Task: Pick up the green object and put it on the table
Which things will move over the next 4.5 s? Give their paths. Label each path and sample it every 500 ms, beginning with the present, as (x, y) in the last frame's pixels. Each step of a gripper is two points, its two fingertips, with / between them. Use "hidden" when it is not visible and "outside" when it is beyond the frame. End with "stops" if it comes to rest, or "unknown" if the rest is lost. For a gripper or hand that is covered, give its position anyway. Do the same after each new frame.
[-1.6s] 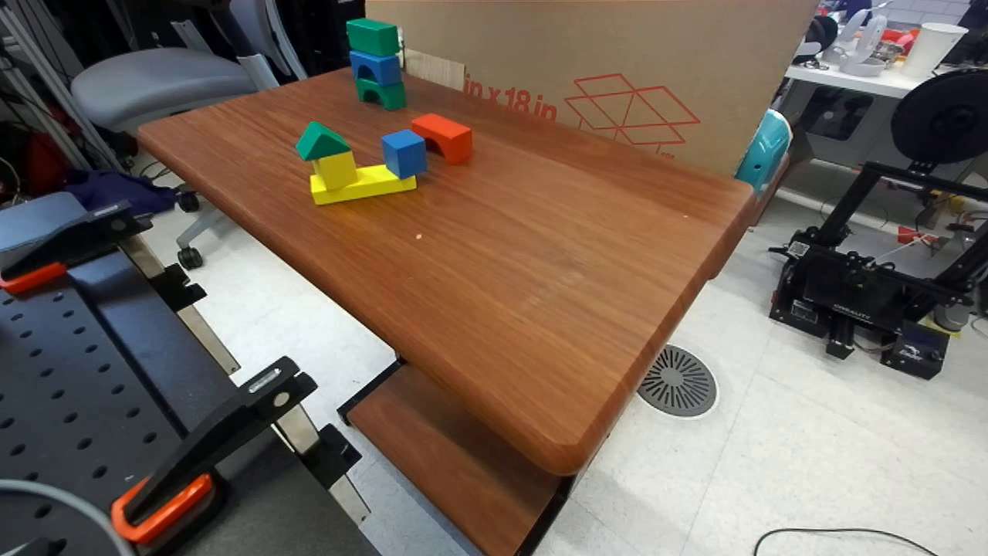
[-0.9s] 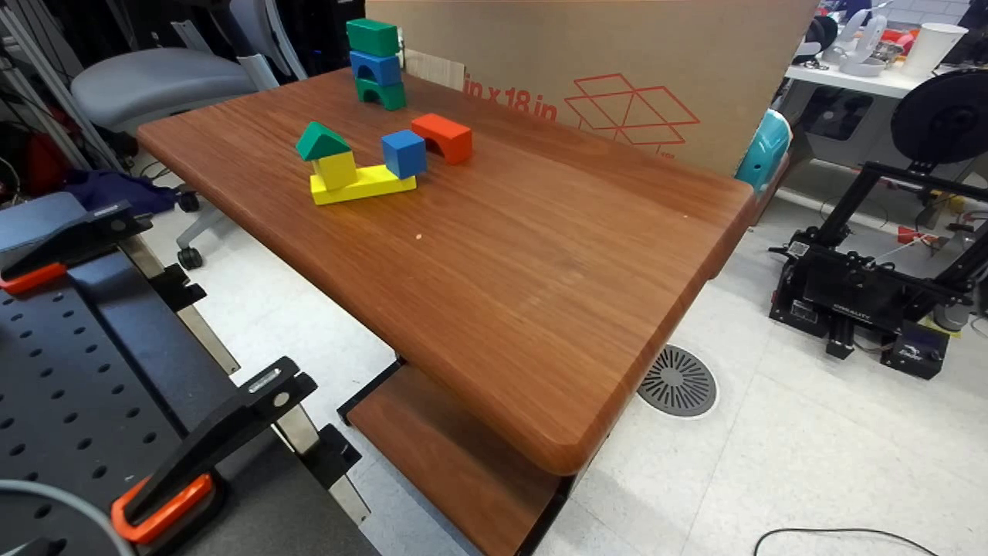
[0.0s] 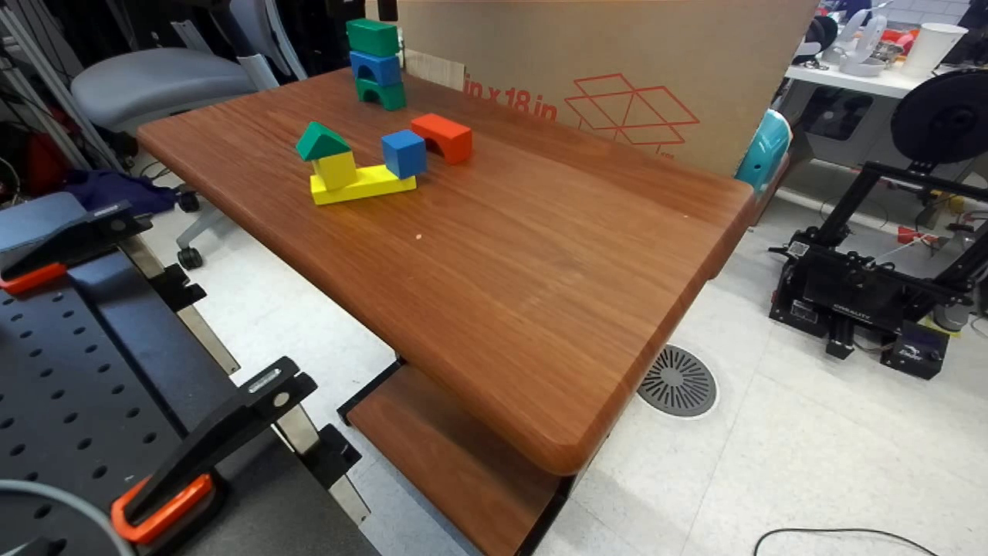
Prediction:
green rectangular block: (372, 37) (372, 37) (374, 34) (367, 28) (335, 32) (305, 69) (295, 107) (299, 125) stops
robot gripper: (337, 22)/(389, 22) (338, 34)/(388, 33) (342, 37)/(387, 36) (332, 30)/(377, 28) (299, 33)/(346, 31) (267, 71)/(315, 67) (258, 109)/(305, 107) (264, 126)/(310, 125) (262, 92)/(314, 92) (260, 55)/(318, 55)

